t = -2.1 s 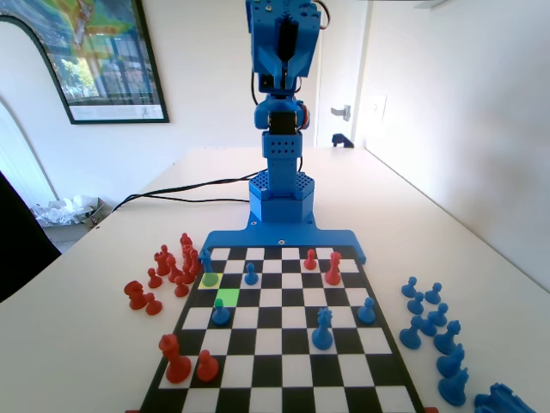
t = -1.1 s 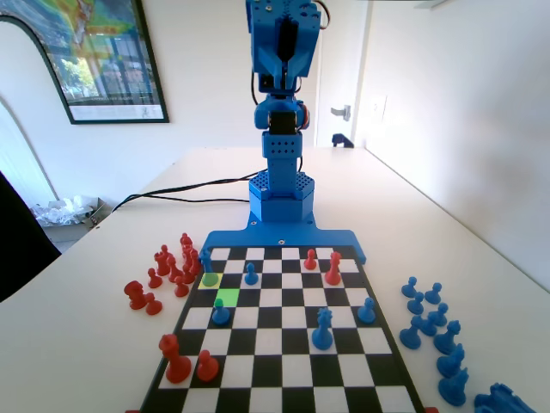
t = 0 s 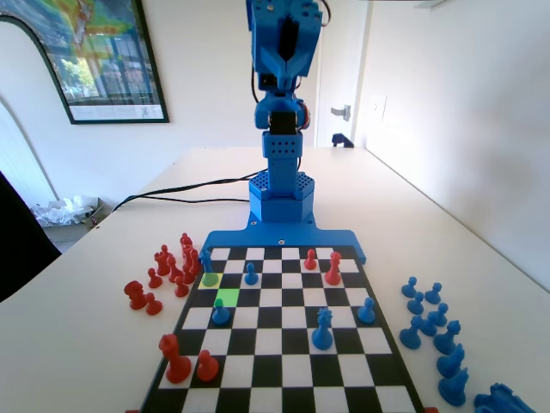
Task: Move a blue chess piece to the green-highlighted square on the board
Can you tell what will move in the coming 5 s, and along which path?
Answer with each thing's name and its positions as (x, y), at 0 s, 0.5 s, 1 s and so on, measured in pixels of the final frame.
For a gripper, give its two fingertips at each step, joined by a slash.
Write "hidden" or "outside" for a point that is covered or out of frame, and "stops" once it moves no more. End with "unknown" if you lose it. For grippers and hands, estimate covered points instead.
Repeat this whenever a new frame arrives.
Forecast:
gripper: (282, 96)/(282, 96) (265, 110)/(265, 110) (205, 199)/(205, 199) (203, 209)/(208, 210) (189, 247)/(200, 249) (190, 263)/(203, 266) (198, 272)/(211, 275) (196, 281)/(209, 283) (203, 283)/(216, 286) (204, 283)/(215, 286) (203, 281)/(212, 283)

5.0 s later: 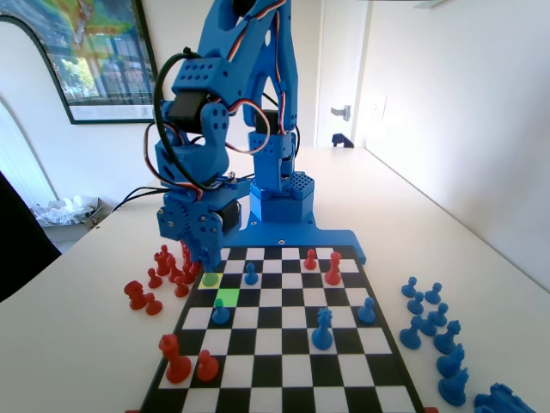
blue chess king: (208, 268) (208, 268) (207, 263) (212, 268) (222, 281) (224, 284) stops
gripper: (203, 281)/(212, 283) (203, 282)/(208, 283) (203, 273)/(207, 274) (215, 282)/(219, 283) (217, 296)/(222, 297) (220, 297)/(224, 298) (217, 301)/(227, 302) (209, 299)/(237, 306) (211, 265)/(217, 266) (245, 177)/(245, 177) (277, 123)/(277, 123)

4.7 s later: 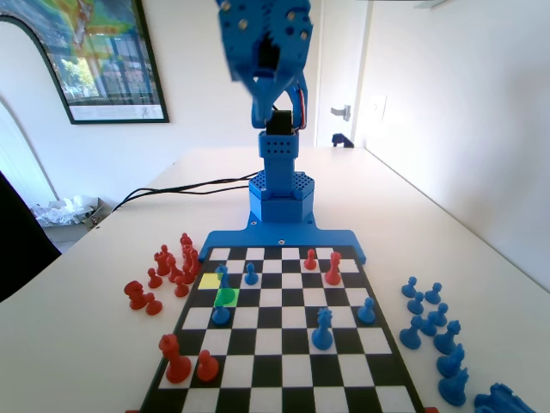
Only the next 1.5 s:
gripper: (263, 143)/(263, 143) (280, 117)/(280, 117) (281, 115)/(281, 115) (277, 107)/(283, 107)

